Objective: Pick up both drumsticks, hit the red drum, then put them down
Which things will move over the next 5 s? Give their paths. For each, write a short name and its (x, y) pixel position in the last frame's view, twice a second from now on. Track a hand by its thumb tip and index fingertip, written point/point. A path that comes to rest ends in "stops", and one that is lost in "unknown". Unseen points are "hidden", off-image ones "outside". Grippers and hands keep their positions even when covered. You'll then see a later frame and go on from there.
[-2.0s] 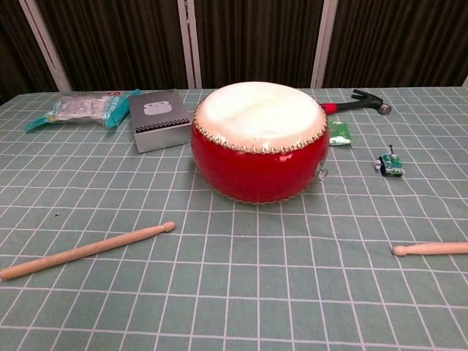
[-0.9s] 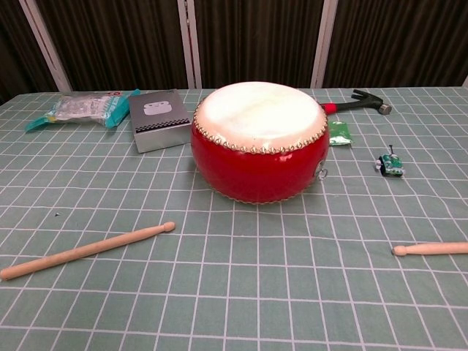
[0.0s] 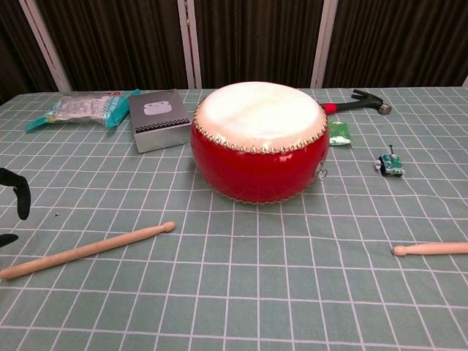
wooden drumstick: (88, 250) (88, 250) (88, 250) (88, 250) (90, 242) (90, 193) (70, 106) (64, 82) stops
left robot hand: (17, 237)/(23, 218) (35, 245)/(41, 226) (47, 258)/(52, 240) (49, 266)/(54, 251) (46, 259)/(49, 247) (39, 197)/(41, 185) (7, 121)/(1, 108) outside outside outside outside

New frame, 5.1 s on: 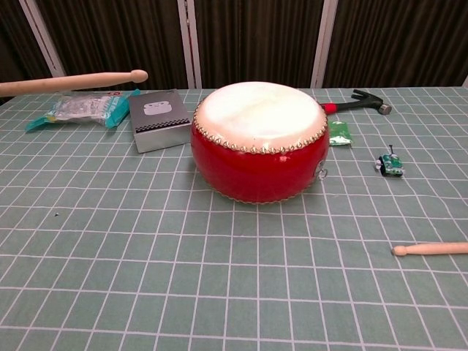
wooden drumstick: (61, 83) (61, 86) (60, 80) (60, 59) (63, 20) hidden hidden (10, 1) hidden hidden hidden
wooden drumstick: (437, 249) (437, 247) (432, 235) (427, 194) (433, 94) (423, 41) (401, 37) (379, 29) (343, 75) (336, 92) hidden
right robot hand: outside outside outside outside outside outside outside (430, 48)/(434, 32) (389, 89)/(393, 73) (398, 72)/(400, 60) (448, 2)/(452, 0)

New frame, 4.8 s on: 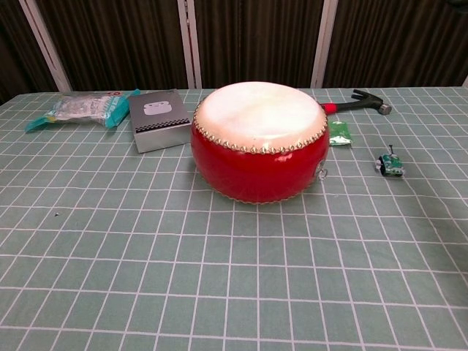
wooden drumstick: hidden (137, 29) (187, 46) (179, 86) hidden (54, 1) hidden hidden hidden (162, 18) (167, 87)
wooden drumstick: hidden hidden hidden hidden hidden hidden (401, 51) (400, 125) hidden hidden hidden
left robot hand: outside (89, 43)/(91, 26) (142, 58)/(143, 42) (135, 92)/(138, 79) (115, 45)/(115, 37) (62, 5)/(61, 0) (33, 0)/(32, 0) (32, 0)/(31, 0) (45, 1)/(44, 0) (103, 32)/(102, 17) (126, 99)/(128, 87)
right robot hand: (448, 2)/(452, 0) outside outside outside outside outside (449, 63)/(452, 46) (440, 110)/(437, 99) outside outside outside

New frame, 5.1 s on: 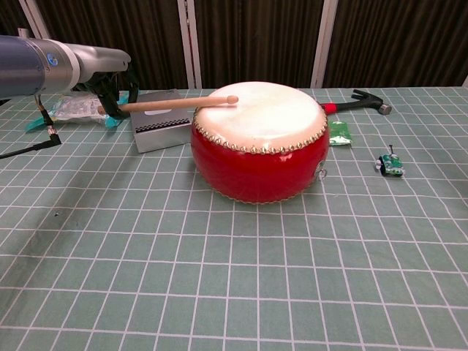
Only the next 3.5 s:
wooden drumstick: (168, 105) (190, 45) (100, 84) (72, 153) (88, 186) (117, 216) stops
wooden drumstick: hidden hidden (439, 31) (444, 134) (447, 188) (454, 251) stops
left robot hand: (129, 115)/(132, 103) (143, 60)/(146, 42) (52, 102)/(53, 86) (22, 164)/(24, 150) (43, 192)/(45, 179) (48, 225)/(67, 186) (32, 219)/(71, 142) outside

